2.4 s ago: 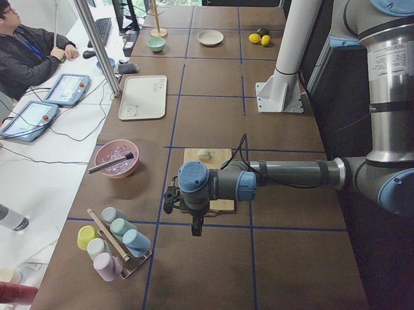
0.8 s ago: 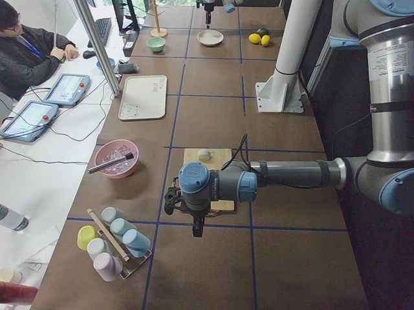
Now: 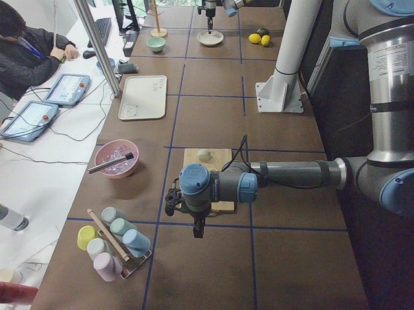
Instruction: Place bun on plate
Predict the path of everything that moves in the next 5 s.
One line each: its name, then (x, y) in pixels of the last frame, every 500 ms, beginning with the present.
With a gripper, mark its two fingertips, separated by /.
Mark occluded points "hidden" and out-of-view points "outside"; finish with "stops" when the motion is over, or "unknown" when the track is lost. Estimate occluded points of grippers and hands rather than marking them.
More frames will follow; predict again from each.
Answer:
round cream plate: (210, 37) (203, 43) (196, 51) (190, 65) (197, 82) (203, 93) stops
robot's left gripper: (201, 233)/(204, 210) (201, 233)/(204, 210) (201, 232)/(204, 209) (200, 232)/(203, 209) (201, 232)/(203, 209) (201, 232)/(204, 209) (201, 232)/(204, 209) (201, 232)/(203, 208) (201, 232)/(204, 209) (200, 231)/(203, 208) (195, 227)/(199, 204)
robot's right gripper: (210, 34)/(209, 31) (206, 34)/(206, 34) (194, 46)/(194, 45) (190, 66)/(190, 66) (201, 80)/(201, 79) (208, 85)/(208, 85) (208, 85)/(210, 82) (203, 73)/(205, 66) (191, 51)/(191, 43) (190, 26)/(187, 18) (199, 8)/(196, 1)

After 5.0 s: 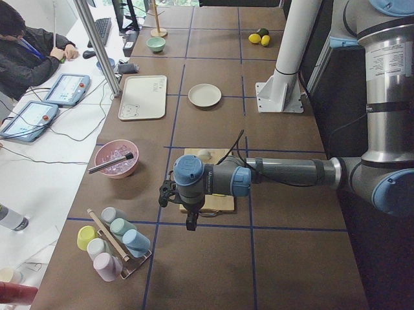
small white bun: (204, 155) (204, 155) (204, 155) (204, 155) (204, 155) (204, 155) (205, 140) (205, 119) (205, 97) stops
robot's left gripper: (194, 226)/(198, 203) (169, 203)/(177, 182) (173, 176)/(182, 159) (188, 164)/(190, 148) (201, 160)/(202, 146) (205, 159)/(206, 149) (205, 152)/(206, 147) (202, 129)/(201, 124) (205, 100)/(204, 97) (206, 96)/(204, 93) (208, 97)/(205, 91)
robot's right gripper: (201, 7)/outside (212, 3)/outside stops

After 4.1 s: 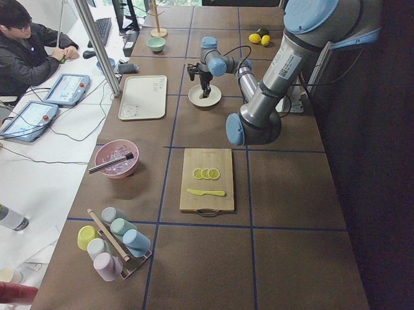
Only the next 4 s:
robot's left gripper: (205, 98)/(204, 95) (206, 97)/(205, 93) (207, 97)/(205, 89) (204, 101)/(203, 91) (196, 126)/(201, 114) (184, 180)/(193, 163) (194, 217)/(201, 196) (197, 233)/(201, 209) (199, 235)/(202, 211)

